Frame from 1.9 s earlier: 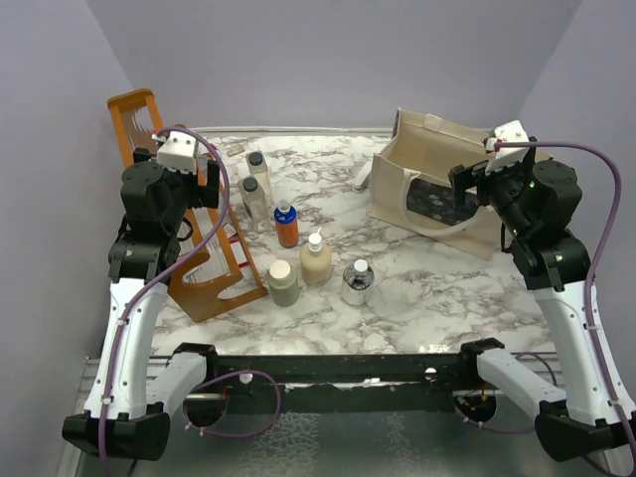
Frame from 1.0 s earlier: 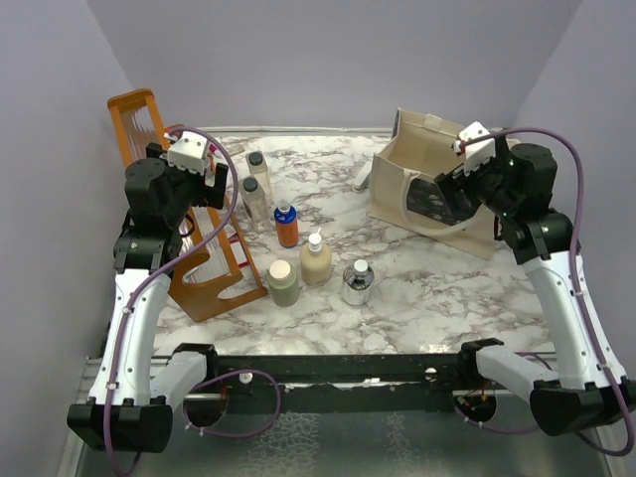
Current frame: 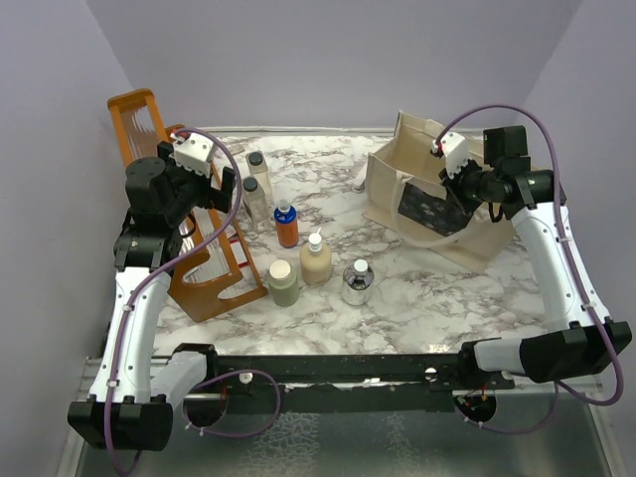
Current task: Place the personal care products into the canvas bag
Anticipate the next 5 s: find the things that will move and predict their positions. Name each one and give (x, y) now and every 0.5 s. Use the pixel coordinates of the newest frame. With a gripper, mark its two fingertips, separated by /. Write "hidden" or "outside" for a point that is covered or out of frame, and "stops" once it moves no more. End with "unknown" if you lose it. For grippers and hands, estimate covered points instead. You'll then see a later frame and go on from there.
beige canvas bag: (450, 190) (446, 193) (437, 198) stops
robot's left gripper: (196, 162)/(236, 179) (209, 168)/(246, 187) (216, 167)/(251, 187) (211, 156)/(248, 173) (175, 132)/(219, 136) (151, 120)/(197, 118) (152, 118)/(198, 118) (154, 119)/(200, 120) stops
robot's right gripper: (448, 200)/(449, 198) (436, 204)/(437, 203) (405, 200)/(412, 194) (384, 173)/(404, 149) (297, 180)/(312, 153) (239, 195)/(257, 171) (236, 199)/(256, 177) (240, 202)/(255, 185) stops

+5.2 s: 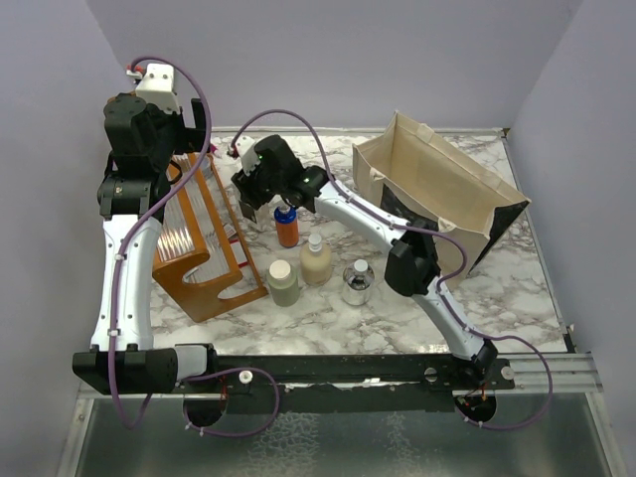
clear square bottle with dark cap: (253, 199) (258, 160) (316, 93) (395, 98) (427, 153) (422, 161) (421, 163) (430, 157) (424, 162) (406, 168) (399, 173)
robot's left gripper: (159, 118)/(205, 122) (159, 114)/(205, 118) (180, 106)/(223, 113) (263, 121)/(294, 143) (327, 150)/(347, 176) (359, 184)/(376, 199) (379, 195)/(383, 199) (379, 197)/(379, 198) (372, 202)/(373, 203) (370, 196)/(371, 197) (369, 196)/(370, 197)
robot's right gripper: (242, 197)/(253, 185) (250, 151)/(262, 136) (315, 87)/(331, 69) (392, 89)/(411, 73) (419, 135)/(436, 124) (416, 146)/(432, 136) (415, 147)/(430, 136) (424, 143)/(440, 131) (415, 150)/(429, 137) (399, 157)/(411, 144) (389, 161)/(399, 149)

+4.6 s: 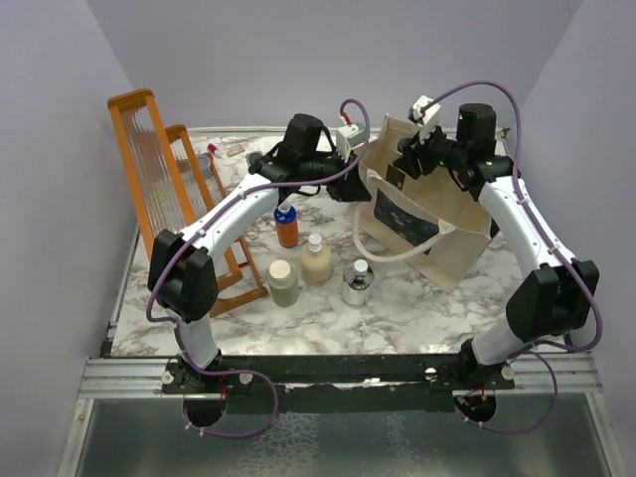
clear square bottle with dark cap: (401, 170) (398, 173) (396, 177) (400, 183) (401, 185) (403, 184) stops
robot's left gripper: (370, 195)/(371, 196) (369, 197)/(370, 198) (367, 198)/(368, 199) (366, 198)/(367, 199) (367, 196)/(368, 197) (367, 197)/(368, 198) (369, 195)/(370, 196) (369, 193)/(370, 194) (367, 177)/(375, 185) (297, 132)/(321, 147) (244, 129)/(272, 138)
robot's right gripper: (396, 160)/(407, 147) (388, 162)/(398, 149) (390, 168)/(399, 155) (391, 178)/(400, 166) (393, 178)/(402, 167) (395, 169)/(409, 152) (395, 166)/(411, 147) (401, 150)/(419, 130) (407, 140)/(427, 118) (390, 132)/(409, 108) (353, 141)/(368, 116)

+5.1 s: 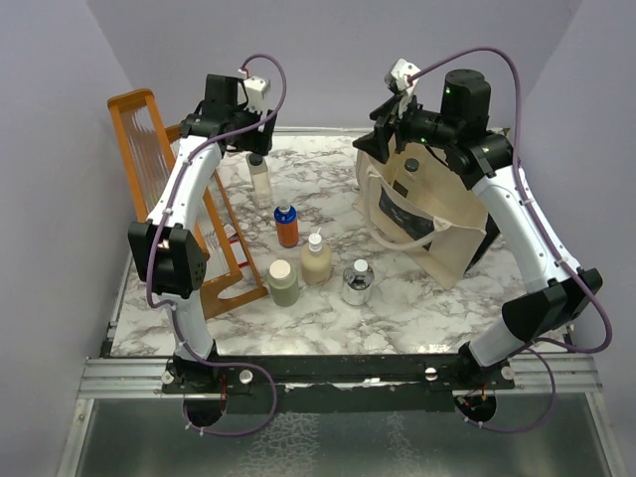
clear square bottle with dark cap: (259, 177) (259, 177) (259, 177) (278, 180) (296, 183) (305, 186) (308, 187) stops
robot's left gripper: (244, 137)/(270, 146) (246, 149)/(266, 157) (250, 155)/(266, 161) (254, 156)/(265, 160) (283, 160)/(294, 164) (306, 165)/(317, 169) (299, 158)/(326, 168) (238, 105)/(273, 112) (232, 103)/(270, 111) (228, 101)/(266, 110) (226, 100)/(265, 110)
robot's right gripper: (353, 142)/(368, 116) (353, 147)/(369, 121) (354, 150)/(369, 125) (354, 151)/(369, 125) (354, 151)/(369, 125) (353, 160)/(368, 136) (349, 163)/(364, 139) (312, 171)/(330, 142) (290, 173)/(313, 149) (293, 187)/(316, 166) (299, 185)/(316, 170)

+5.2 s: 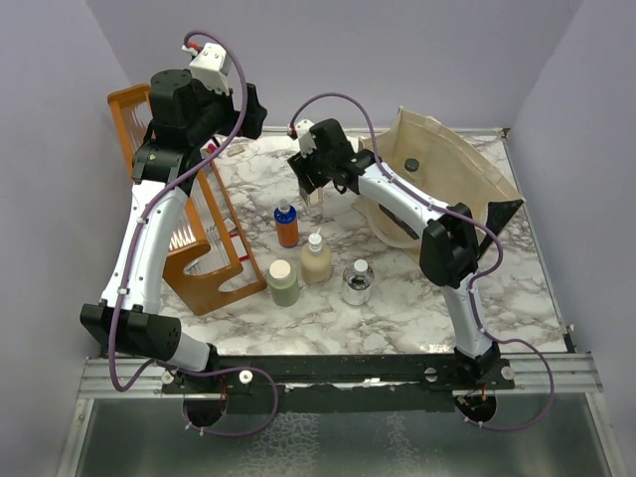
clear square bottle with dark cap: (312, 190) (312, 192) (311, 197) (315, 205) (317, 208) (317, 208) (317, 208) (315, 202) (319, 185) (362, 165) (404, 146)
robot's left gripper: (226, 100)/(265, 110) (226, 100)/(265, 110) (225, 100)/(264, 111) (226, 99)/(266, 112) (229, 99)/(267, 112) (230, 99)/(268, 113) (229, 98)/(268, 112) (229, 98)/(268, 112) (229, 98)/(268, 112) (234, 99)/(270, 114) (281, 132)/(307, 149)
robot's right gripper: (301, 183)/(316, 171) (303, 185)/(316, 173) (301, 191)/(311, 179) (307, 202)/(315, 189) (308, 205)/(318, 190) (305, 204)/(317, 186) (305, 207)/(317, 189) (308, 206)/(316, 194) (305, 178)/(314, 164) (334, 144)/(346, 125) (407, 108)/(426, 91)

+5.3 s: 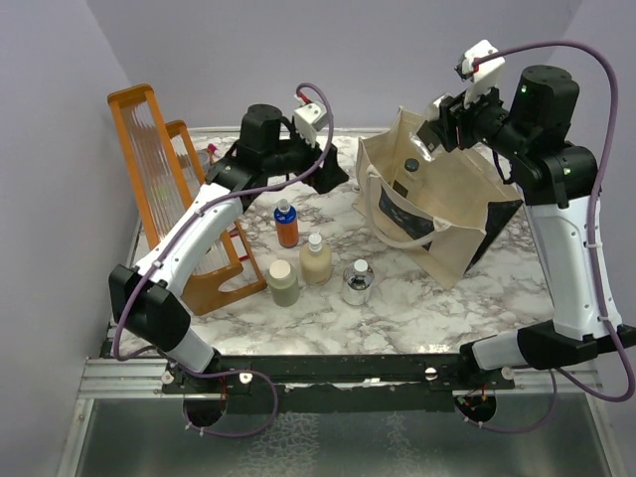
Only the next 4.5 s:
clear square bottle with dark cap: (433, 132) (426, 153) (418, 170) (409, 176) (400, 179) (396, 184) (395, 190) hidden hidden hidden
robot's left gripper: (326, 156)/(348, 176) (356, 174)/(373, 195) (371, 184)/(375, 189) (370, 190)/(372, 192) (372, 187)/(373, 189) (373, 185)/(375, 187) (374, 187)/(375, 189) (374, 182)/(376, 185) (373, 184)/(375, 186) (371, 187)/(373, 189)
robot's right gripper: (430, 120)/(450, 106) (426, 140)/(443, 128) (414, 157)/(428, 145) (395, 164)/(407, 152) (385, 170)/(396, 160) (382, 177)/(392, 166) (378, 182)/(388, 171) (376, 193)/(386, 182) (375, 193)/(385, 182) (372, 188)/(386, 174)

